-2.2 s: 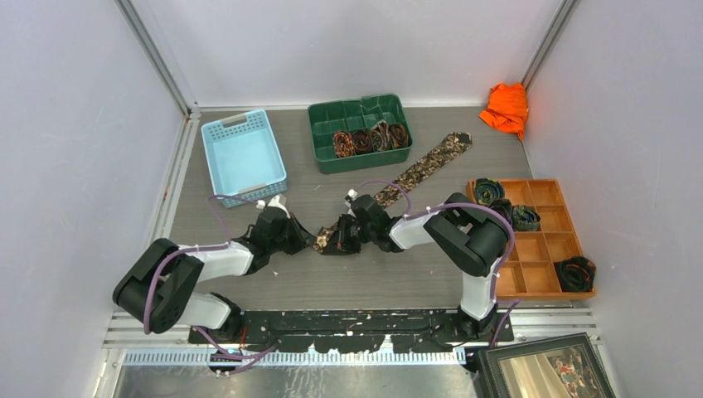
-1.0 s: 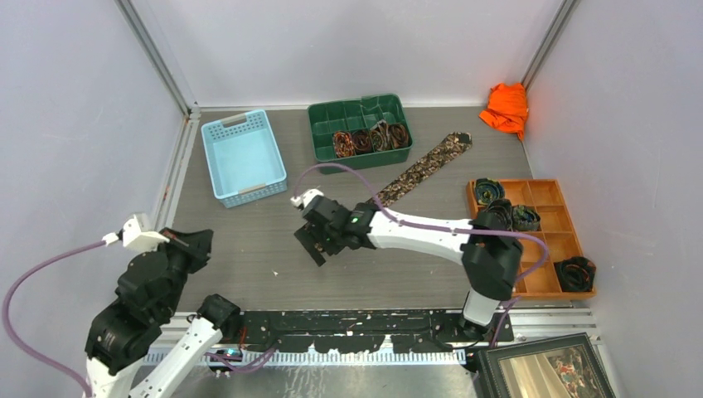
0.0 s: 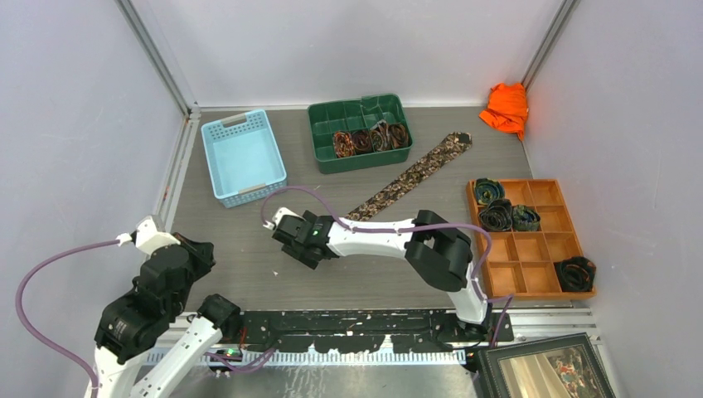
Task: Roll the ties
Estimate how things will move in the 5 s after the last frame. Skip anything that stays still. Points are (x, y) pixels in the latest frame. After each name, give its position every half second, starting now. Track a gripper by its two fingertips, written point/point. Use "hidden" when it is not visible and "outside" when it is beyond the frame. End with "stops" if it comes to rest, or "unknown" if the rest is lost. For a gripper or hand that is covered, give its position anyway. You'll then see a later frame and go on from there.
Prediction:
brown floral patterned tie: (399, 187) (399, 187) (401, 186) (388, 193) stops
robot's left gripper: (210, 243)/(210, 243) (215, 245)/(215, 244) (221, 239)/(221, 239) (241, 221)/(241, 221) (257, 211)/(258, 211) (270, 206)/(270, 206) (279, 204)/(279, 204) (283, 204)/(283, 204) (287, 209)/(287, 209) (314, 222)/(314, 222) (327, 224)/(327, 224)
robot's right gripper: (315, 255)/(328, 234) (314, 250)/(322, 238) (319, 239)/(322, 236) (304, 245)/(307, 243) (313, 242)/(316, 243) (317, 241)/(319, 243) (330, 238)/(332, 239) (335, 234)/(343, 238) (344, 234)/(350, 235) (355, 245)/(355, 245) (348, 258)/(348, 258)

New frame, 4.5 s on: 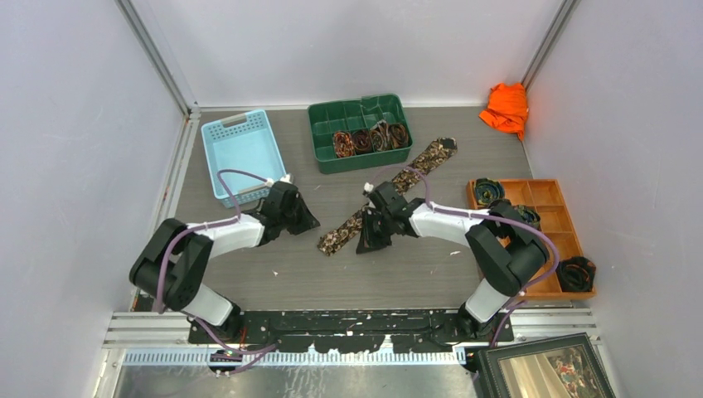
brown floral patterned tie: (389, 194) (389, 194) (389, 194) (389, 194) (389, 194) (389, 194) (389, 194) (389, 194) (390, 193) (387, 194) (369, 207)
robot's left gripper: (317, 223)/(317, 223) (327, 225)/(327, 225) (332, 233)/(333, 233) (310, 227)/(310, 227) (256, 197)/(256, 197) (202, 223)/(203, 223) (195, 231)/(196, 230) (196, 232)/(196, 232) (196, 232)/(196, 232) (201, 229)/(202, 229) (222, 215)/(222, 215)
robot's right gripper: (358, 251)/(358, 251) (346, 257)/(346, 257) (337, 249)/(337, 249) (343, 244)/(345, 244) (345, 225)/(370, 219) (323, 237)/(346, 222) (320, 253)/(337, 236) (316, 256)/(330, 239) (327, 243)/(337, 233) (322, 244)/(327, 241) (299, 251)/(304, 250)

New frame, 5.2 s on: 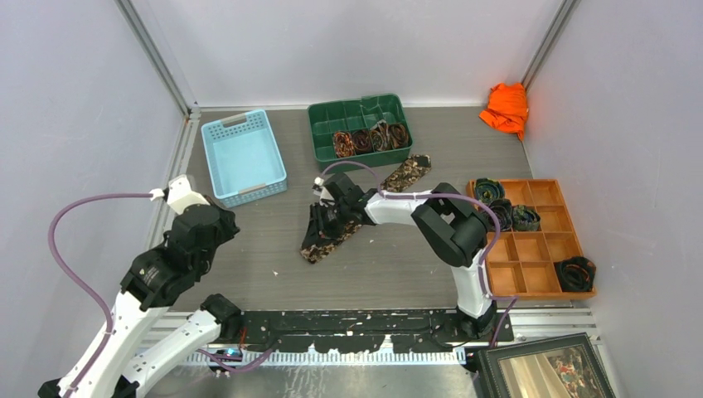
robot's left gripper: (232, 212)/(232, 212) (246, 211)/(247, 211) (258, 216)/(258, 216) (274, 220)/(274, 220) (300, 222)/(300, 222) (317, 229)/(317, 229) (316, 239)/(316, 239) (301, 225)/(301, 225) (221, 208)/(221, 207) (196, 235)/(196, 235) (196, 237)/(196, 237)
robot's right gripper: (303, 248)/(307, 249) (315, 246)/(322, 247) (319, 241)/(332, 241) (332, 238)/(339, 237) (338, 242)/(338, 242) (336, 272)/(336, 272) (319, 261)/(319, 261) (327, 259)/(331, 258) (307, 257)/(331, 235) (305, 266)/(321, 240) (312, 258)/(323, 241)

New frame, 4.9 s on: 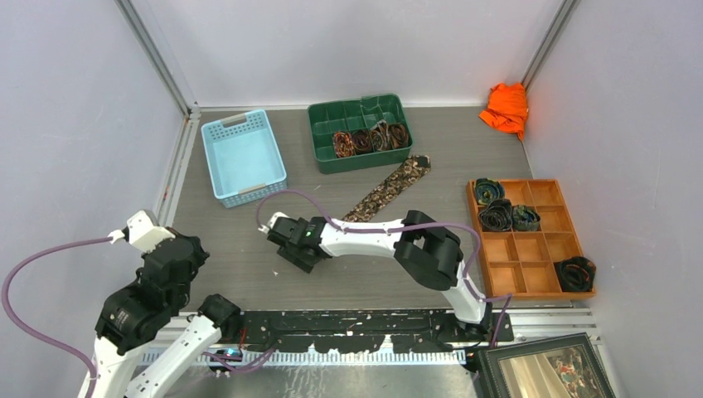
brown floral patterned tie: (368, 207) (365, 208) (356, 213) (354, 215) (358, 213) stops
robot's left gripper: (196, 237)/(196, 237) (204, 230)/(204, 230) (214, 217)/(214, 217) (237, 212)/(237, 212) (246, 213)/(246, 213) (251, 214)/(251, 214) (253, 213)/(254, 213) (211, 216)/(211, 216) (180, 225)/(180, 224) (182, 228)/(182, 228) (185, 228)/(185, 228)
robot's right gripper: (310, 261)/(322, 242) (316, 248)/(324, 241) (300, 255)/(306, 254) (305, 252)/(311, 253) (307, 249)/(320, 247) (310, 245)/(327, 242) (321, 240)/(338, 236) (309, 258)/(333, 234) (297, 278)/(311, 251) (302, 273)/(312, 247) (305, 261)/(310, 252)

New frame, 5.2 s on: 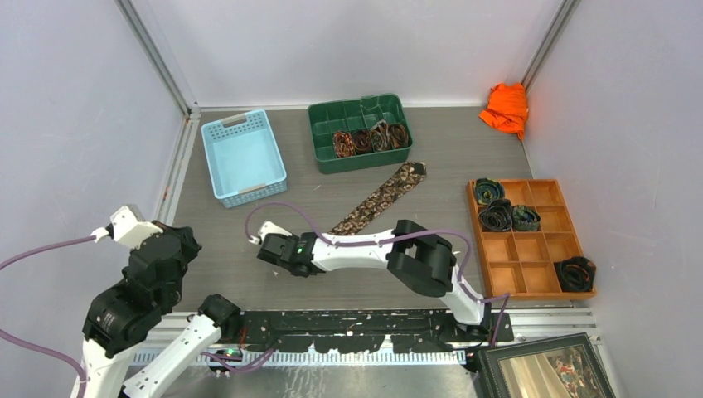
robot's left gripper: (188, 227)/(188, 227) (208, 218)/(208, 218) (244, 203)/(244, 203) (278, 201)/(278, 200) (291, 203)/(292, 202) (295, 204)/(295, 204) (300, 207)/(301, 207) (308, 214)/(308, 214) (318, 220)/(318, 220) (324, 229)/(324, 229) (326, 231)/(327, 231)
robot's right gripper: (307, 256)/(310, 250) (303, 251)/(307, 248) (313, 247)/(316, 246) (328, 234)/(331, 235) (326, 237)/(329, 238) (324, 242)/(325, 245) (331, 241)/(337, 244) (338, 237)/(351, 239) (355, 258)/(355, 258) (337, 262)/(337, 262) (329, 254)/(329, 254)

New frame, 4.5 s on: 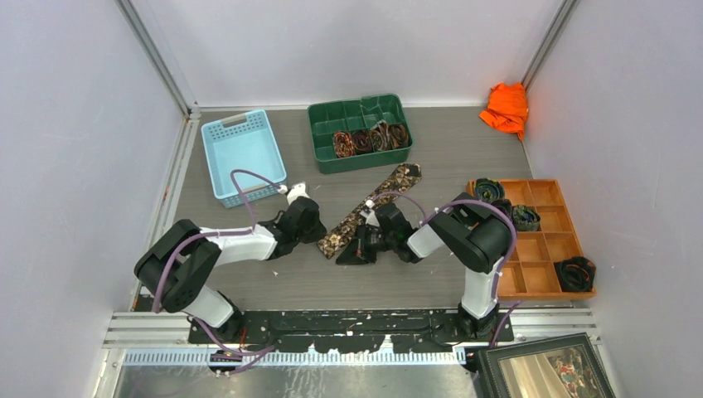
brown floral patterned tie: (367, 210) (367, 210) (367, 210) (367, 210) (367, 210) (367, 210) (368, 208) (369, 206) (359, 215) (351, 222) (354, 221)
robot's left gripper: (324, 229)/(324, 229) (326, 231)/(327, 231) (304, 218)/(305, 218) (254, 186)/(254, 186) (207, 208)/(208, 208) (205, 213)/(205, 213) (206, 215)/(207, 215) (207, 215)/(208, 215) (204, 214)/(204, 214) (212, 209)/(212, 209) (254, 203)/(254, 202)
robot's right gripper: (337, 262)/(337, 262) (329, 255)/(329, 255) (331, 247)/(337, 250) (343, 234)/(368, 224) (317, 255)/(338, 232) (317, 258)/(334, 235) (319, 252)/(334, 233) (328, 239)/(335, 232) (313, 248)/(320, 243) (302, 249)/(308, 249) (315, 246)/(321, 247)

